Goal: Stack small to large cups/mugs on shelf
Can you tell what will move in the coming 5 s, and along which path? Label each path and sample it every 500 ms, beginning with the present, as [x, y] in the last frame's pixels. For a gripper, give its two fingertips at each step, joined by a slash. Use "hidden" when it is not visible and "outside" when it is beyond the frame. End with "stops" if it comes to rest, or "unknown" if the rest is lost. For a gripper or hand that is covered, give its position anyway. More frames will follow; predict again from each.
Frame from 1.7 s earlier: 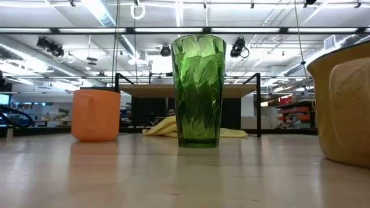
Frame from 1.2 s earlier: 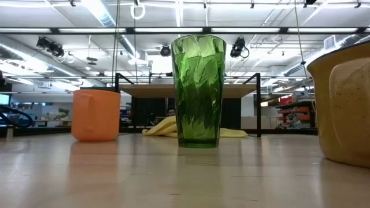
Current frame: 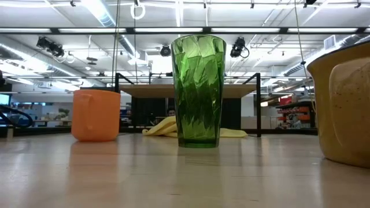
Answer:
robot's left gripper: outside outside outside outside [93, 21]/[93, 19] [78, 51]/[79, 48] [75, 45]/[75, 44] [48, 37]/[50, 35] [58, 46]/[62, 42] [60, 46]/[61, 43] [59, 52]/[62, 49]

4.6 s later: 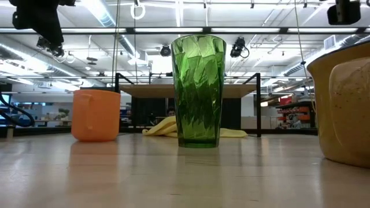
robot's left gripper: [60, 46]/[61, 43] [61, 53]/[64, 50] [62, 53]/[66, 50] [63, 53]/[66, 50] [53, 72]/[57, 70] [61, 84]/[65, 82] [69, 87]/[73, 85] [73, 85]/[76, 83] [64, 90]/[67, 88] [65, 97]/[68, 95] [73, 93]/[74, 92]
robot's right gripper: outside/[287, 1] outside outside outside [149, 30]/[155, 40] [128, 62]/[136, 70] [127, 72]/[134, 79] [120, 72]/[128, 79] [119, 92]/[127, 99] [118, 90]/[126, 96] [117, 89]/[125, 95]

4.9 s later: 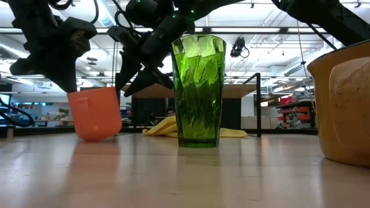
orange mug: [94, 113] [98, 116] [98, 116] [98, 116] [98, 116] [101, 116] [104, 116] [107, 116] [109, 115] [110, 115] [114, 113]
robot's left gripper: [73, 93]/[74, 92] [73, 87]/[75, 86] [63, 86]/[63, 85] [63, 92]/[64, 92] [70, 93]/[71, 93] [76, 95]/[78, 94] [81, 93]/[82, 92] [86, 90]/[87, 90] stops
robot's right gripper: [117, 89]/[125, 95] [123, 91]/[131, 97] [125, 81]/[132, 87] [126, 82]/[134, 88] [119, 82]/[127, 89] [124, 86]/[132, 93] [127, 89]/[135, 94] [123, 95]/[132, 100] [125, 96]/[131, 100] [128, 98]/[129, 98] [128, 97]/[128, 98]

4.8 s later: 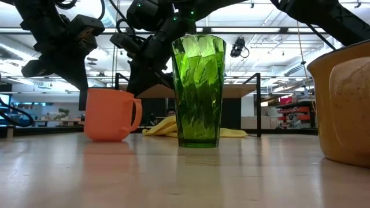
orange mug: [110, 114] [121, 110] [131, 106] [141, 102] [160, 87] [171, 116] [165, 118] stops
robot's left gripper: [85, 91]/[86, 90] [89, 88]/[90, 88] [93, 86]/[94, 85] [92, 83]/[93, 82] [93, 82]/[94, 81] [100, 83]/[101, 82] [106, 84]/[107, 84] stops
robot's right gripper: [128, 97]/[129, 98] [134, 100]/[134, 100] [140, 93]/[140, 93] [151, 81]/[151, 81] [162, 65]/[162, 65] [166, 68]/[167, 68] [173, 68]/[178, 72] [175, 90]/[182, 92] [171, 90]/[178, 92] [171, 99]/[178, 101] [175, 106]/[181, 107]

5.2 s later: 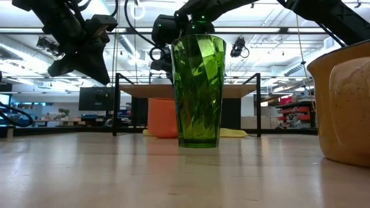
orange mug: [167, 117] [163, 115] [176, 90] [193, 59] [203, 52] [208, 61] [210, 63] [212, 65] [216, 69] [218, 71] [218, 73]
robot's right gripper: [178, 108]/[181, 109] [174, 105]/[175, 105] [179, 74]/[179, 74] [197, 53]/[198, 53] [222, 43]/[222, 43] [220, 57]/[220, 57] [220, 58]/[221, 58] [220, 58]/[220, 58] [225, 67]/[225, 67] [227, 61]/[230, 61] [230, 50]/[234, 52]

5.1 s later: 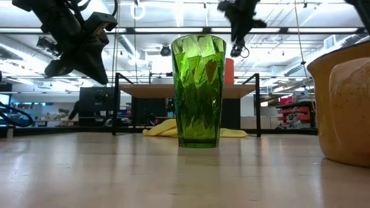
robot's left gripper: [105, 84]/[106, 83] [131, 67]/[132, 66] [161, 32]/[161, 32] [192, 43]/[192, 42] [210, 53]/[210, 53] [205, 61]/[205, 61] [206, 62]/[206, 62] [210, 66]/[211, 65] [212, 63]/[213, 62] stops
robot's right gripper: [232, 42]/[237, 44] [226, 22]/[226, 22] [235, 28]/[235, 29] [241, 58]/[241, 58] [239, 64]/[239, 64] [233, 71]/[233, 71] stops

